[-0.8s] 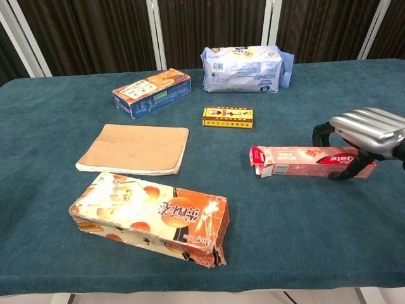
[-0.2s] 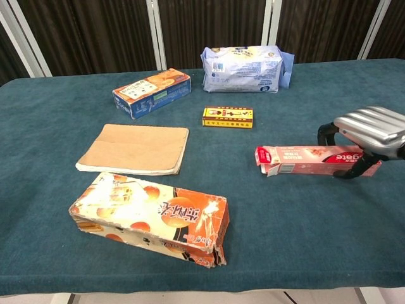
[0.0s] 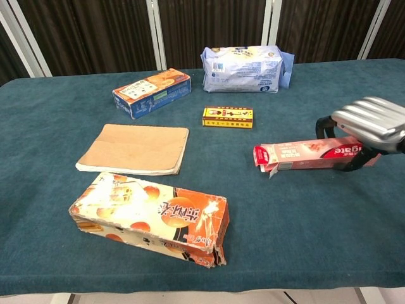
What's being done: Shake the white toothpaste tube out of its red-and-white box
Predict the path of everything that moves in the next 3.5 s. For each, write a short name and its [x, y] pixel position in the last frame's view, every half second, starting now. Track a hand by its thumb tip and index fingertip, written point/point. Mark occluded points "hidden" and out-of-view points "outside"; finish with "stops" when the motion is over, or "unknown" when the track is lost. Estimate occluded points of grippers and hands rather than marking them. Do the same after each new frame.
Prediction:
red-and-white toothpaste box: [318, 155] [314, 125] [311, 120] [327, 101] [358, 93] [339, 122] [325, 143] [325, 143]
white and pink toothpaste tube: hidden [282, 128] [258, 149] [257, 147] [255, 163] stops
five-fingered robot hand: [335, 167]/[321, 142] [337, 128]/[311, 102] [338, 114]/[306, 93] [352, 101]/[322, 77] [381, 103]/[360, 76] [360, 129]/[338, 101] [347, 143]/[326, 115] [354, 132]/[337, 105]

